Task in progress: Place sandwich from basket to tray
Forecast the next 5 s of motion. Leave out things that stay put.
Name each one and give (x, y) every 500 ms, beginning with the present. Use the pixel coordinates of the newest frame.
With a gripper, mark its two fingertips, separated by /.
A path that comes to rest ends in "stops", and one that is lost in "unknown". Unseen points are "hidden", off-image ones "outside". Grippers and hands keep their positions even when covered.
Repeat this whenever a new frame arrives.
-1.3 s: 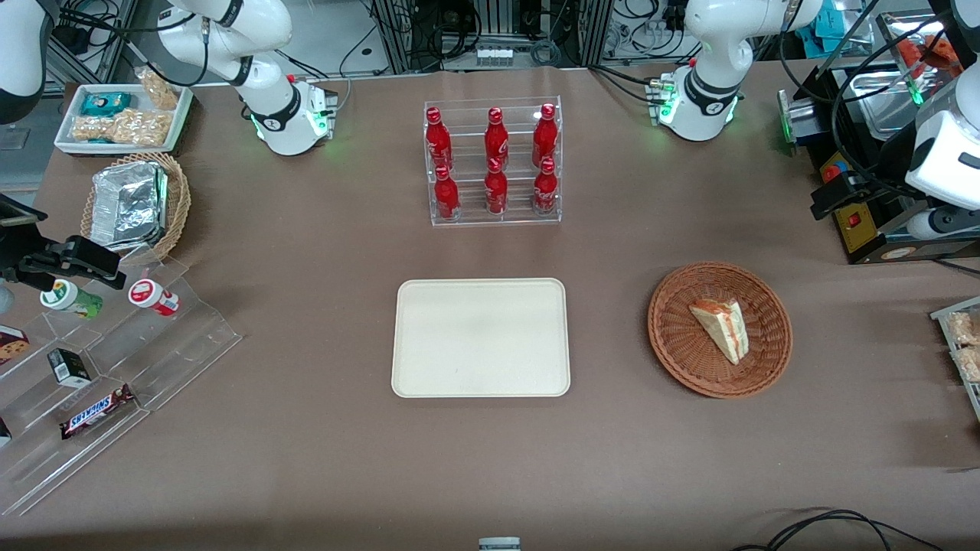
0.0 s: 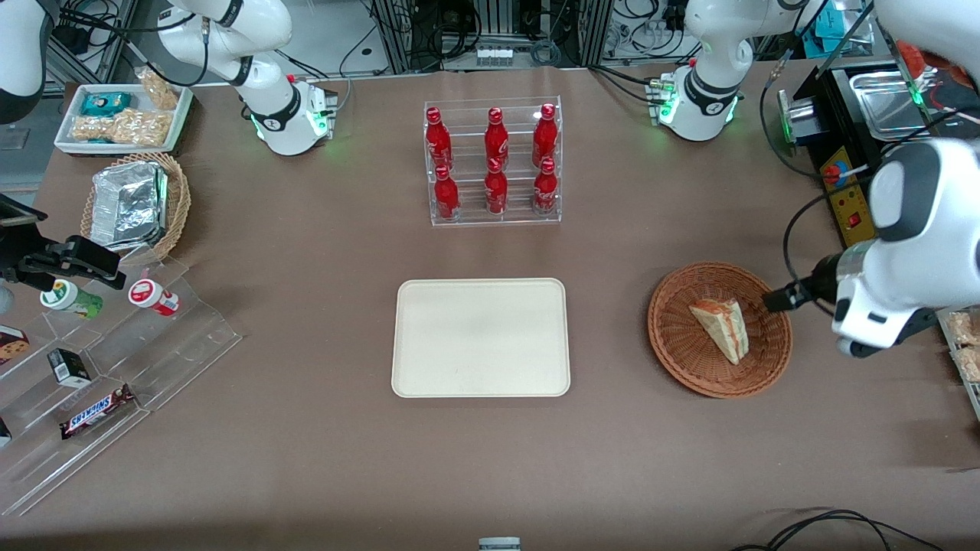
wrapped triangular sandwich: (723, 328) (723, 328) (723, 328) (724, 328) (716, 328) (621, 310) (535, 309) (514, 317) (493, 325) stops
gripper: (768, 299)/(813, 276) (737, 336)/(771, 310) (721, 337)/(748, 310) (720, 329)/(733, 313) (724, 327)/(731, 320) (612, 299)/(619, 296) (534, 301)/(541, 300) (499, 312)/(506, 312) (491, 316)/(502, 315) (487, 317)/(506, 315) (480, 323)/(518, 318)

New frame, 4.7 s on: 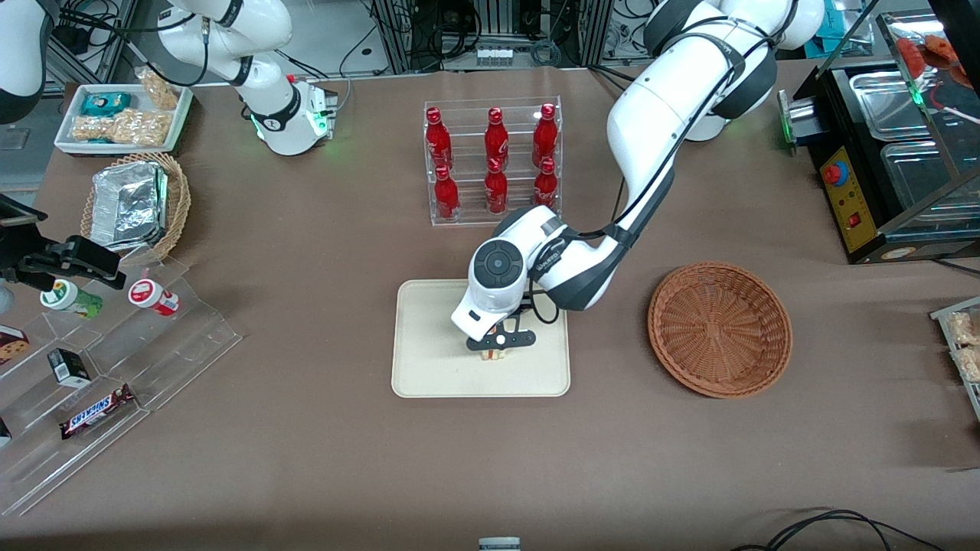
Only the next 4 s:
gripper: (486, 317)/(507, 315) (498, 325)/(542, 315) (608, 277)/(662, 268) (801, 217)/(859, 196) (809, 206)/(869, 186) (826, 196)/(891, 184) (823, 188)/(885, 178) (829, 191)/(890, 180) (835, 198)/(899, 187)

